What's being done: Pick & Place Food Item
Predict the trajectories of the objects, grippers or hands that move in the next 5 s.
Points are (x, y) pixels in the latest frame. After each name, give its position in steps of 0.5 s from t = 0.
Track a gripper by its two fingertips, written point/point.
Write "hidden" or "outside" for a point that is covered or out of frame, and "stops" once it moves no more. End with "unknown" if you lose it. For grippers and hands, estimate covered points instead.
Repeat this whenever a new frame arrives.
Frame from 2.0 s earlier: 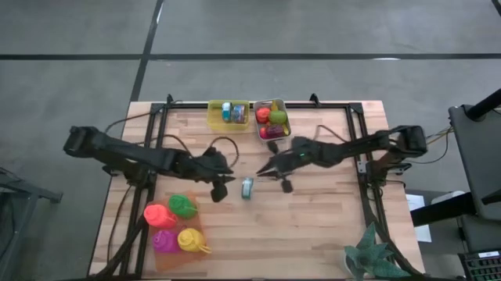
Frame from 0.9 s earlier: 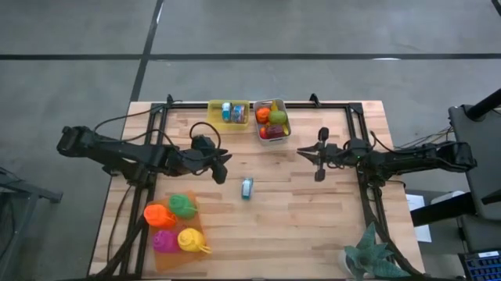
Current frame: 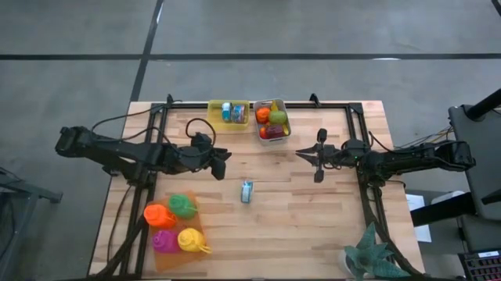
small blue tin can: (247, 192) (247, 191) (247, 189) (247, 190) (246, 190) (246, 190) (245, 190) (245, 187) (242, 171) (219, 134) (213, 111)
robot's left gripper: (228, 150)/(232, 154) (228, 153)/(233, 157) (231, 170)/(247, 173) (235, 182)/(253, 183) (238, 188)/(254, 189) (238, 189)/(253, 188) (243, 188)/(249, 187) (243, 186)/(249, 186) (244, 170)/(249, 170) (219, 129)/(225, 128) (206, 101)/(212, 99)

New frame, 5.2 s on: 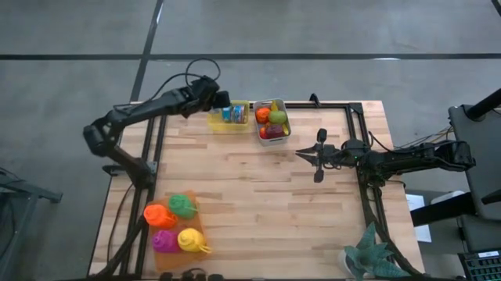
robot's left gripper: (211, 101)/(216, 100) (215, 103)/(221, 103) (211, 103)/(217, 103) (211, 103)/(217, 102) (212, 111)/(219, 111) (210, 114)/(220, 114) (209, 114)/(224, 113) (214, 107)/(228, 107) (229, 115)/(231, 116) (232, 140)/(232, 140) (209, 149)/(209, 149)

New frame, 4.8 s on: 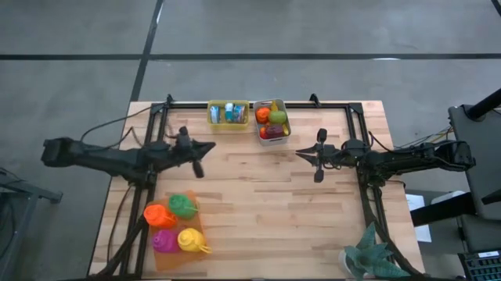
robot's left gripper: (217, 144)/(217, 144) (200, 160)/(200, 160) (194, 169)/(194, 169) (197, 170)/(197, 170) stops
robot's right gripper: (295, 153)/(295, 151) (295, 153)/(295, 151) (295, 153)/(295, 151) (295, 154)/(295, 152) (295, 154)/(295, 152) (295, 157)/(295, 155) (303, 165)/(303, 164) (312, 163)/(312, 162) (320, 165)/(319, 163) stops

